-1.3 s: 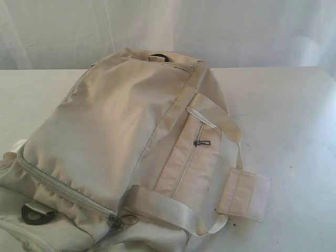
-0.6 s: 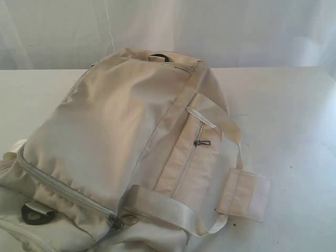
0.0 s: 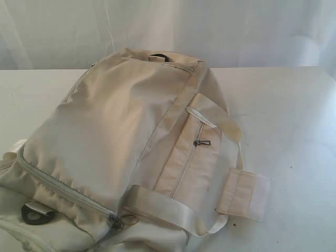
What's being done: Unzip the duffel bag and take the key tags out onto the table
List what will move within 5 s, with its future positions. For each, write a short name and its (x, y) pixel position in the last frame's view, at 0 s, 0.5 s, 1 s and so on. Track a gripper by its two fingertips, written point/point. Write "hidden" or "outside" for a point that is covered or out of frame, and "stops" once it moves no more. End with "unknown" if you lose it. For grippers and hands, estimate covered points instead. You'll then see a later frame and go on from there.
beige duffel bag: (120, 156) (120, 156) (120, 156) (120, 156) (120, 156) (120, 156) (120, 156) (120, 156) (120, 156) (120, 157) (125, 162)
robot's left gripper: outside outside outside outside outside outside (19, 174)/(21, 175) (27, 177)/(29, 179) (33, 174)/(35, 175) (34, 177)/(36, 178) (34, 177)/(36, 179)
robot's right gripper: outside outside outside outside outside outside outside (219, 99)/(221, 99) (201, 120)/(216, 116) (223, 135)/(223, 135) (256, 122)/(257, 122)

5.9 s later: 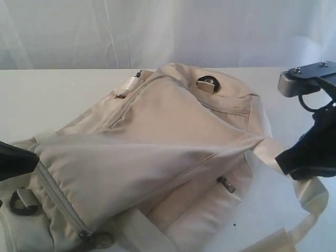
beige duffel bag: (135, 170) (138, 169) (140, 168) (140, 168) (140, 166) (141, 166) (152, 168) (170, 172) (173, 173) stops
robot's left gripper: (33, 159)/(35, 160) (13, 186)/(25, 192) outside/(27, 237) (15, 232)/(38, 231) (14, 194)/(20, 194) (9, 156)/(16, 157) (24, 156)/(30, 157) (42, 132)/(47, 134) (39, 140)/(45, 142) (40, 141)/(46, 142) (43, 142)/(49, 144)
robot's right gripper: (292, 176)/(293, 176) (276, 154)/(278, 153) (257, 136)/(288, 127) (255, 118)/(287, 110) (254, 110)/(287, 103) (227, 91)/(262, 87) (245, 112)/(251, 112) (301, 155)/(308, 155) (295, 147)/(305, 147) (281, 113)/(314, 111) (276, 101)/(311, 102)

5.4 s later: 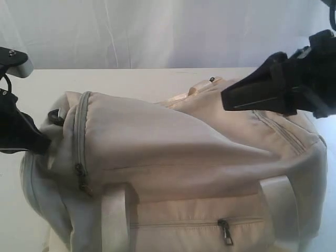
robot's left gripper: (43, 142)/(49, 143) (54, 140)/(59, 141) (54, 141)/(59, 143) stops
robot's right gripper: (220, 100)/(246, 100) (160, 146)/(182, 128) (99, 214)/(120, 178) (93, 214)/(110, 176) (93, 200)/(102, 181) (93, 201)/(98, 192) (89, 204)/(102, 186) (93, 216)/(107, 196) (93, 215)/(108, 193) (89, 209)/(104, 188) (93, 206)/(94, 204)

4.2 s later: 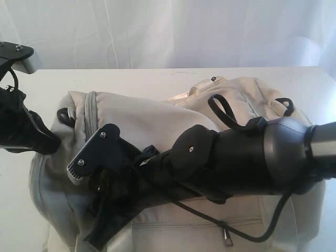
robot's right gripper: (90, 214)/(108, 190) (92, 202)/(100, 192) (90, 211)/(92, 210) (88, 197)/(89, 196) (100, 189)/(101, 188) (111, 201)/(112, 201) (107, 199)/(113, 190) (102, 204)/(112, 189) (99, 202)/(104, 194) (101, 200)/(102, 199) (96, 185)/(97, 184)

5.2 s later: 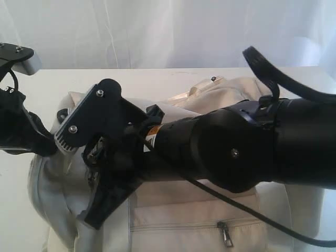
beige duffel bag: (177, 171) (177, 171) (177, 171) (177, 171) (177, 171) (177, 171) (176, 170) (173, 169) (164, 169) stops
robot's left gripper: (55, 145)/(60, 146) (55, 147)/(60, 149) (55, 147)/(60, 148) (56, 146)/(61, 147) (56, 144)/(62, 146) (57, 144)/(62, 145) (57, 143)/(62, 144) (43, 144)/(49, 145) (3, 148)/(10, 149) (17, 137)/(49, 145) (55, 89)/(86, 90)
robot's right gripper: (91, 165)/(92, 165) (94, 131)/(95, 130) (94, 112)/(95, 112) (98, 94)/(99, 94) (97, 99)/(98, 98) (99, 93)/(100, 93) (96, 64)/(97, 64) (124, 71)/(125, 71) (117, 84)/(118, 84) (114, 83)/(115, 83) (114, 86)/(115, 86)

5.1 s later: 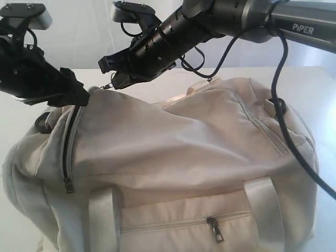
beige duffel bag: (164, 169) (163, 169) (163, 170) (163, 169) (164, 167) (164, 165) (163, 163) (162, 160) (160, 160) (160, 161) (160, 164)
robot's left gripper: (62, 95)/(92, 95) (82, 111)/(90, 111) (71, 119)/(76, 120) (71, 118)/(76, 119) (74, 115)/(78, 115) (77, 113)/(82, 113) (69, 92)/(74, 93) (62, 92)/(67, 93) (57, 97)/(62, 98) (56, 102)/(61, 104) (55, 106)/(60, 107)
robot's right gripper: (114, 86)/(115, 86) (114, 87)/(115, 87) (120, 90)/(120, 90) (140, 85)/(141, 85) (164, 80)/(165, 80) (177, 71)/(178, 71) (173, 61)/(174, 61) (184, 57)/(185, 57) (224, 57)/(225, 57) (243, 57)/(244, 57) (254, 76)/(255, 75)

